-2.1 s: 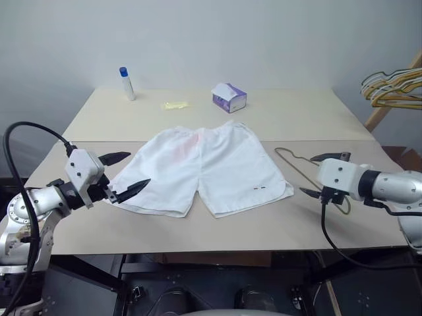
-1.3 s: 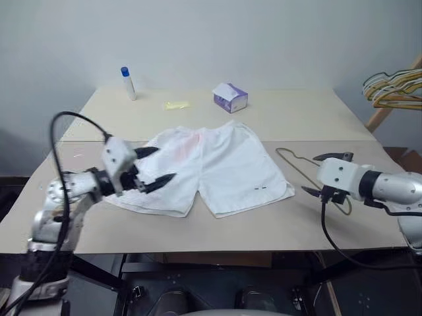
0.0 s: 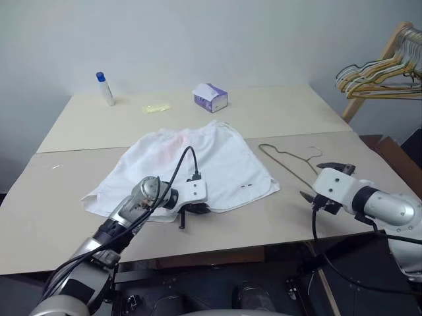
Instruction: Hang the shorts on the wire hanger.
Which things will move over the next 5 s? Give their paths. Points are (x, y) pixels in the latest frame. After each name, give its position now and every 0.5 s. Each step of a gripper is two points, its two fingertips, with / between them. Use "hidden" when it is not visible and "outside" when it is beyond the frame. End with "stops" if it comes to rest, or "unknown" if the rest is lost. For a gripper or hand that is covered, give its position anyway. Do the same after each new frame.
white shorts: (183, 172) (169, 177) (156, 184) (156, 182) (166, 176) (200, 163) (189, 178) (181, 191) (177, 191) (175, 192) (173, 194)
green wire hanger: (300, 167) (300, 167) (301, 167) (300, 167) (298, 167) (291, 165) (289, 164) (306, 169) (300, 167) (299, 167) (296, 165)
left gripper: (209, 206)/(211, 211) (163, 205)/(165, 210) (119, 202)/(121, 207) (122, 201)/(125, 206) (132, 191)/(135, 195) (161, 166)/(162, 169) (138, 175)/(140, 179) (131, 184)/(131, 188) (129, 182)/(126, 189) (120, 157)/(116, 178) (142, 151)/(142, 181)
right gripper: (316, 166)/(299, 191) (274, 158)/(269, 181) (223, 151)/(231, 171) (220, 156)/(224, 167) (231, 155)/(232, 159) (267, 157)/(267, 161) (256, 188)/(255, 192) (239, 212)/(238, 216) (234, 209)/(232, 223) (256, 177)/(246, 199) (286, 162)/(271, 179)

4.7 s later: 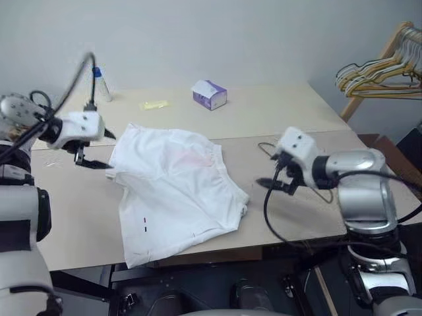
green wire hanger: (299, 167) (293, 165) (298, 168) (274, 151) (250, 135) (228, 128) (207, 114) (187, 101) (171, 88) (178, 88) (187, 86)
left gripper: (117, 139)/(114, 167) (160, 159)/(160, 190) (174, 149)/(185, 181) (190, 139)/(198, 160) (207, 129)/(211, 140) (218, 122)/(219, 124) (196, 109)/(198, 111) (174, 96)/(176, 98) (157, 84)/(159, 86) (162, 84)/(164, 87) (172, 96)/(175, 103)
right gripper: (270, 158)/(256, 180) (297, 165)/(281, 178) (290, 179)/(282, 184) (269, 168)/(263, 172) (248, 156)/(245, 159) (229, 153)/(228, 155) (234, 150)/(229, 160) (239, 148)/(230, 165) (239, 153)/(233, 170) (226, 165)/(222, 178) (220, 167)/(217, 176)

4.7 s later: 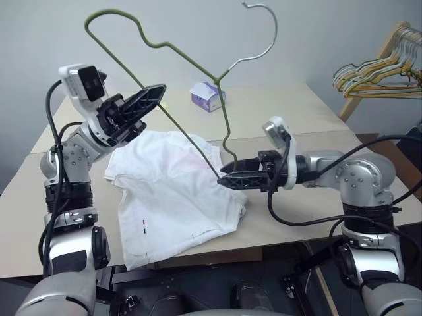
white shorts: (174, 194) (174, 194) (174, 194) (174, 194) (176, 194) (178, 193) (179, 192) (179, 192) (183, 190) (182, 185) (181, 180)
green wire hanger: (181, 88) (192, 85) (203, 81) (247, 144) (259, 166) (259, 171) (256, 174) (246, 166) (239, 158) (229, 145) (221, 128)
left gripper: (164, 84)/(166, 87) (178, 103)/(181, 113) (192, 122)/(197, 139) (171, 150)/(180, 171) (168, 158)/(177, 180) (169, 163)/(178, 186) (169, 167)/(179, 190) (168, 167)/(179, 190) (167, 173)/(178, 196) stops
right gripper: (220, 170)/(217, 182) (220, 165)/(217, 173) (219, 161)/(218, 164) (258, 195)/(258, 197) (273, 207)/(272, 209) (276, 208)/(275, 211) (278, 209)/(277, 212) (273, 199)/(272, 201) (264, 190)/(264, 193) (256, 180)/(255, 183) (247, 165)/(246, 168)

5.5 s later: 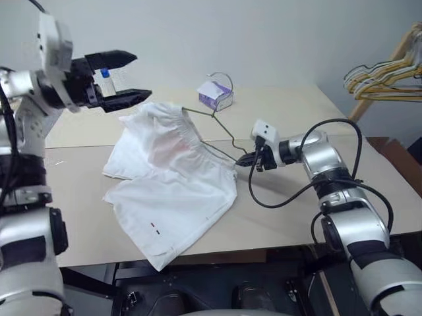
white shorts: (172, 181) (166, 190) (164, 191) (164, 192) (164, 188) (161, 185) (158, 183) (156, 180) (169, 178) (182, 176) (185, 176)
green wire hanger: (202, 129) (191, 150) (189, 150) (187, 151) (187, 135) (184, 124) (181, 114) (179, 105) (178, 113) (178, 121) (176, 130)
left gripper: (138, 57)/(152, 92) (154, 111)/(156, 139) (164, 128)/(164, 153) (161, 138)/(166, 147) (158, 123)/(163, 133) (155, 115)/(160, 124) (151, 106)/(156, 116) (147, 99)/(153, 108) (145, 107)/(151, 116) (143, 114)/(150, 124) (141, 122)/(147, 131)
right gripper: (236, 161)/(235, 164) (235, 172)/(234, 176) (233, 173)/(232, 176) (232, 172)/(231, 176) (234, 148)/(230, 158) (227, 155)/(224, 162) (220, 162)/(218, 167) (216, 165)/(215, 168) (232, 155)/(231, 158) (247, 145)/(247, 148) (248, 141)/(247, 144)

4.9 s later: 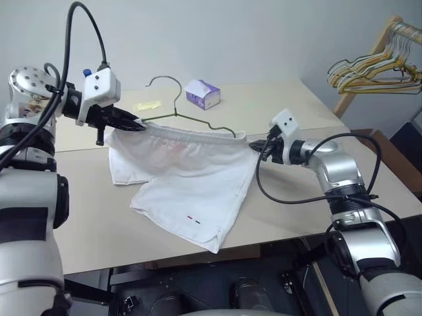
white shorts: (185, 175) (189, 179) (193, 175) (194, 176) (195, 178) (198, 180) (206, 173) (256, 171) (309, 170) (356, 165) (369, 165)
green wire hanger: (175, 126) (180, 143) (183, 138) (185, 136) (187, 134) (191, 134) (214, 124) (297, 128) (349, 134) hidden hidden
left gripper: (140, 118)/(146, 128) (146, 135)/(151, 144) (150, 132)/(156, 140) (152, 130)/(158, 139) (153, 128)/(160, 138) (157, 125)/(163, 137) (128, 73)/(147, 98) (157, 80)/(172, 110) (187, 88)/(200, 117) (199, 84)/(214, 113) (203, 88)/(217, 119)
right gripper: (249, 144)/(249, 146) (242, 132)/(241, 136) (235, 120)/(234, 124) (235, 122)/(230, 134) (234, 124)/(227, 144) (228, 135)/(223, 144) (244, 135)/(240, 139) (300, 142)/(298, 145) (334, 145)/(332, 149) outside outside

